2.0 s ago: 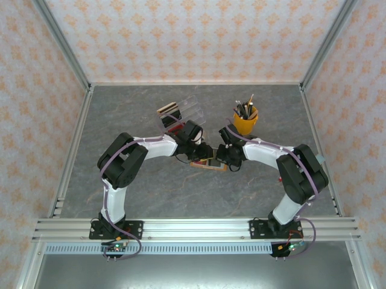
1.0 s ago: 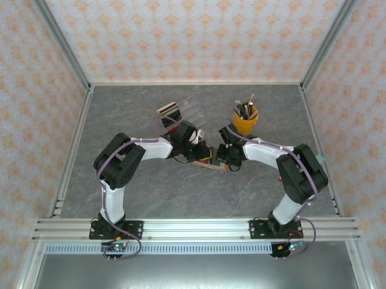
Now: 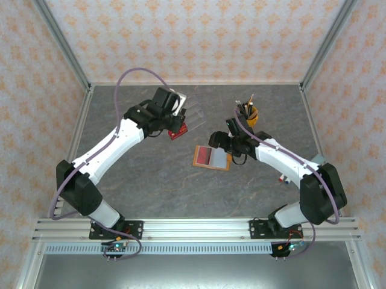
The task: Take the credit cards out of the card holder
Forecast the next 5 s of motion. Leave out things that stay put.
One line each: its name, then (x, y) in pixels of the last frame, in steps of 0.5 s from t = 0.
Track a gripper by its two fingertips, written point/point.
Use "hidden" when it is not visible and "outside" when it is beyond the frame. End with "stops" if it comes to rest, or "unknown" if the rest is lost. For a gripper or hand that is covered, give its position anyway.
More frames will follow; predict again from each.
black credit card: (182, 117) (173, 112) (171, 113) (170, 114) stops
robot's left gripper: (178, 120)/(178, 120) (171, 111)/(171, 111) (170, 112)/(170, 112) (169, 114)/(169, 114) (169, 114)/(169, 114) (167, 106)/(173, 113) (159, 99)/(176, 104) (168, 136)/(182, 133) (192, 152)/(198, 150) (196, 155)/(198, 155) (197, 155)/(198, 155)
robot's right gripper: (213, 142)/(227, 148) (208, 143)/(227, 149) (208, 143)/(226, 149) (207, 141)/(226, 148) (207, 141)/(226, 148) (207, 143)/(226, 149) (207, 147)/(220, 153) (206, 151)/(212, 154) (206, 151)/(211, 154) stops

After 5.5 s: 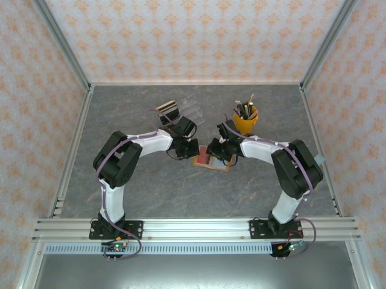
robot's right gripper: (208, 153)/(212, 155) (209, 152)/(212, 154) (210, 155)/(212, 157) (209, 156)/(211, 156) (211, 154)/(211, 154) (208, 156)/(210, 157) (207, 162)/(210, 163) stops

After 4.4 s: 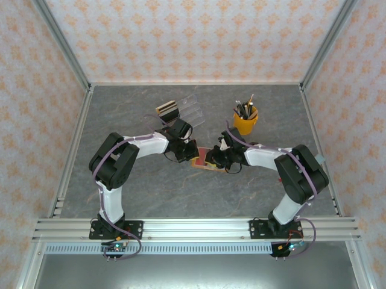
robot's right gripper: (206, 161)/(208, 163) (206, 162)/(209, 163) (206, 162)/(209, 164) (205, 162)/(207, 163) (205, 161)/(207, 162) (205, 160)/(207, 161) (204, 161)/(206, 163) (204, 159)/(205, 160) (203, 157)/(204, 158) stops

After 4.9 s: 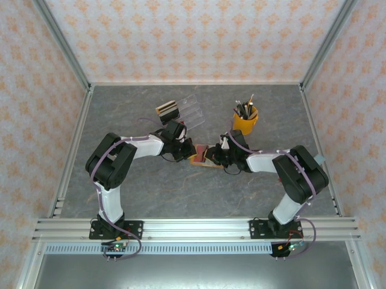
red credit card: (200, 154) (200, 154) (203, 155) (211, 153) (212, 143) (204, 129) (198, 126) (184, 123) (177, 123) (175, 125) (174, 126)
robot's left gripper: (195, 155)/(195, 155) (195, 156)/(195, 156) (194, 156)/(195, 156) (191, 159)/(195, 157) (190, 145)/(201, 136) (202, 131)/(205, 126) (201, 130)/(201, 130) (180, 122)/(180, 122) (177, 125)/(177, 125) stops
robot's right gripper: (205, 155)/(205, 156) (204, 156)/(205, 157) (206, 156)/(206, 156) (217, 159)/(218, 159) (215, 141)/(215, 141) (209, 133)/(209, 133) (209, 133)/(213, 137) (212, 139)/(226, 147) stops

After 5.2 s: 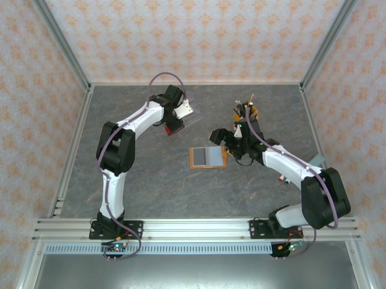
black credit card: (199, 157) (199, 157) (200, 156) (201, 156) (201, 155) (201, 155) (202, 155) (204, 155) (211, 155) (217, 156) (217, 156)
robot's left gripper: (174, 122)/(177, 126) (167, 105)/(177, 111) (154, 119)/(174, 120) (164, 141)/(182, 136) (191, 156)/(198, 152) (193, 157)/(200, 153) (198, 157)/(204, 154) (200, 157)/(204, 154) (213, 156)/(218, 154) (209, 152)/(214, 150) (207, 154)/(211, 152)
robot's right gripper: (211, 139)/(226, 149) (202, 144)/(217, 149) (202, 160)/(218, 160) (206, 160)/(216, 160) (209, 159)/(217, 160) (209, 159)/(216, 160) (209, 159)/(216, 160) (210, 160)/(218, 161) (222, 146)/(233, 149) (226, 147)/(234, 149) (222, 155)/(226, 156)

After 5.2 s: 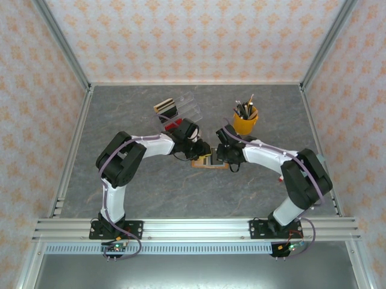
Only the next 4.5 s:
black credit card: (217, 156) (216, 156) (211, 155) (207, 154) (202, 154) (181, 134) (171, 113) (170, 114) stops
robot's left gripper: (207, 156)/(211, 154) (208, 155)/(212, 153) (210, 155)/(213, 154) (211, 155)/(211, 155) (199, 152)/(199, 152) (176, 131)/(176, 131) (169, 111)/(169, 111) stops
robot's right gripper: (222, 156)/(225, 157) (221, 159)/(224, 159) (221, 159)/(223, 159) (222, 159)/(224, 159) (223, 158)/(224, 159) (218, 140)/(233, 146) (219, 139)/(239, 145) stops

